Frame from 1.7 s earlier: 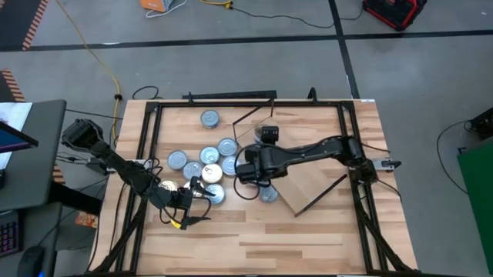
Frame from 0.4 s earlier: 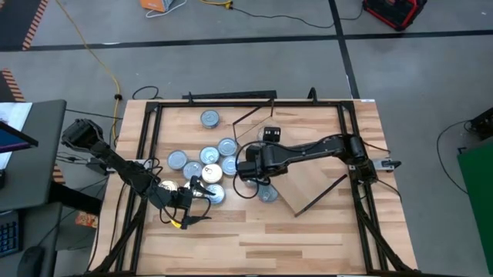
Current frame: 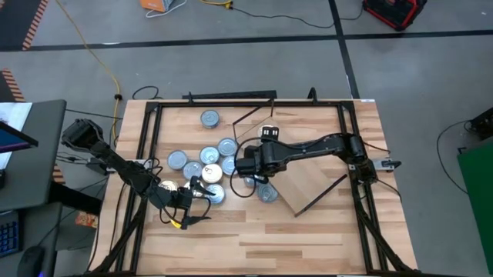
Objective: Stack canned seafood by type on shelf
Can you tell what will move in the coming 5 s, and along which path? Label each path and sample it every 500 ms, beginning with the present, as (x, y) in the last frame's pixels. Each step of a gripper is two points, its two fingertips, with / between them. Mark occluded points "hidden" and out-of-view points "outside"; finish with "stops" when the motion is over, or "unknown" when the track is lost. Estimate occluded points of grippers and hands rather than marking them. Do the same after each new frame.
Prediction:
gold-lidded can with teal label: (194, 190) (194, 190) (194, 190) (194, 190) (194, 190) (194, 190) (195, 189) (195, 193) (194, 198) stops
robot's left gripper: (215, 196)/(211, 218) (215, 197)/(210, 218) (207, 193)/(205, 213) (193, 188)/(193, 203) (191, 192)/(190, 199) (190, 197)/(189, 201) (191, 199)/(191, 199) (190, 206)/(190, 206) (189, 209)/(189, 209) (186, 213)/(186, 213) (186, 209)/(184, 214)
robot's right gripper: (267, 150)/(269, 138) (247, 175)/(251, 161) (231, 191)/(234, 178) (234, 190)/(235, 175) (237, 195)/(239, 181) stops

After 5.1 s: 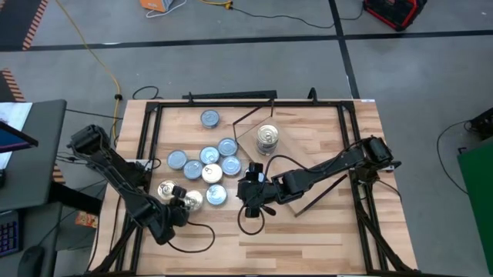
gold-lidded can with teal label: (193, 200) (193, 195) (194, 192) (195, 192) (196, 192) (196, 192) (196, 192) (197, 190) (197, 189) (197, 193) (198, 206)
robot's left gripper: (187, 207)/(185, 212) (189, 201)/(189, 201) (190, 198)/(190, 198) (192, 198)/(192, 198) (194, 198)/(194, 198) (195, 200)/(195, 200) (194, 193)/(194, 197) (195, 194)/(194, 201) (194, 196)/(194, 199) (190, 205)/(190, 205) (190, 205)/(190, 205)
robot's right gripper: (237, 195)/(238, 180) (234, 195)/(236, 180) (228, 204)/(230, 189) (217, 213)/(216, 199) (207, 212)/(206, 195) (206, 209)/(203, 191) (210, 206)/(208, 188) stops

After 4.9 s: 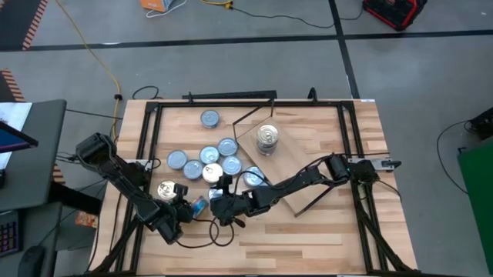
gold-lidded can with teal label: (198, 206) (199, 205) (200, 205) (210, 202) (216, 202) (216, 202) (214, 200) (212, 198) (215, 189) (233, 165) (256, 140)
silver-topped can: (218, 195) (218, 194) (219, 194) (226, 190) (230, 189) stops
robot's left gripper: (191, 204)/(191, 204) (187, 200)/(187, 202) (191, 204)/(193, 219) (195, 197)/(200, 214) (199, 194)/(202, 213) (200, 196)/(202, 215) (196, 191)/(198, 211) (196, 197)/(197, 217) (198, 203)/(194, 224) (201, 196)/(194, 216) (196, 168)/(196, 187)
robot's right gripper: (211, 204)/(211, 186) (216, 204)/(216, 186) (223, 202)/(225, 184) (223, 208)/(225, 189) (217, 210)/(223, 192) (213, 214)/(221, 196) (213, 209)/(220, 192) (210, 207)/(214, 192) (217, 195)/(219, 185) (238, 168)/(241, 156) (260, 148)/(262, 138)

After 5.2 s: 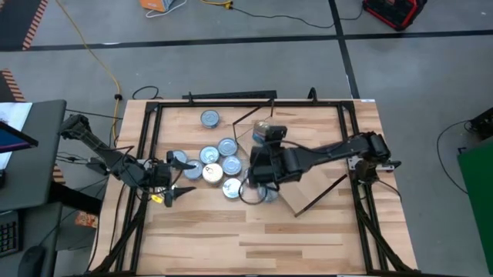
robot's left gripper: (196, 168)/(196, 187) (196, 170)/(196, 189) (196, 170)/(196, 189) (197, 173)/(195, 192) (194, 180)/(192, 198) (193, 179)/(193, 197) (205, 178)/(205, 195) (210, 178)/(209, 185) (211, 183)/(211, 184) (211, 186)/(211, 186) (211, 188)/(211, 188)
robot's right gripper: (265, 139)/(267, 129) (267, 134)/(269, 124) (268, 137)/(269, 126) (268, 145)/(269, 128) (253, 163)/(256, 145) (230, 193)/(234, 176) stops

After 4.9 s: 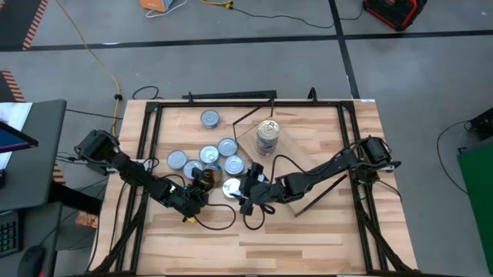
gold-lidded can with blue and orange label: (212, 175) (210, 178) (209, 179) (209, 179) (210, 181) (211, 187) (210, 192) (208, 197) stops
robot's left gripper: (211, 188)/(211, 188) (210, 191)/(210, 191) (208, 194)/(208, 196) (210, 171)/(211, 185) (208, 174)/(208, 187) (208, 180)/(206, 194) (208, 189)/(203, 203) (209, 192)/(204, 206) (204, 190)/(200, 205) (196, 196)/(190, 212) (196, 195)/(191, 210)
robot's right gripper: (231, 193)/(236, 176) (232, 194)/(236, 177) (232, 194)/(237, 178) (232, 194)/(237, 178) (228, 196)/(233, 180) (219, 196)/(222, 178) (217, 201)/(217, 180) (216, 204)/(214, 183) (209, 209)/(207, 189) (208, 209)/(205, 190) (212, 205)/(210, 195)

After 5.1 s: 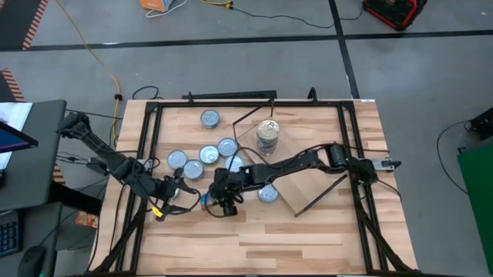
gold-lidded can with blue and orange label: (209, 200) (226, 165) (249, 134) (256, 136) (262, 132) (269, 129) stops
robot's left gripper: (196, 194)/(191, 210) (198, 189)/(194, 204) (199, 183)/(197, 199) (199, 184)/(196, 200) (199, 184)/(196, 200) (199, 187)/(195, 203) (199, 187)/(195, 203) (199, 190)/(194, 206) stops
robot's right gripper: (213, 203)/(211, 193) (230, 169)/(230, 158) (255, 135)/(258, 127) (260, 135)/(263, 129) (270, 125)/(274, 122) (270, 130)/(274, 127) (267, 130)/(272, 126) (271, 131)/(277, 128) (273, 132)/(280, 130) (273, 137)/(280, 136) (273, 137)/(281, 136)

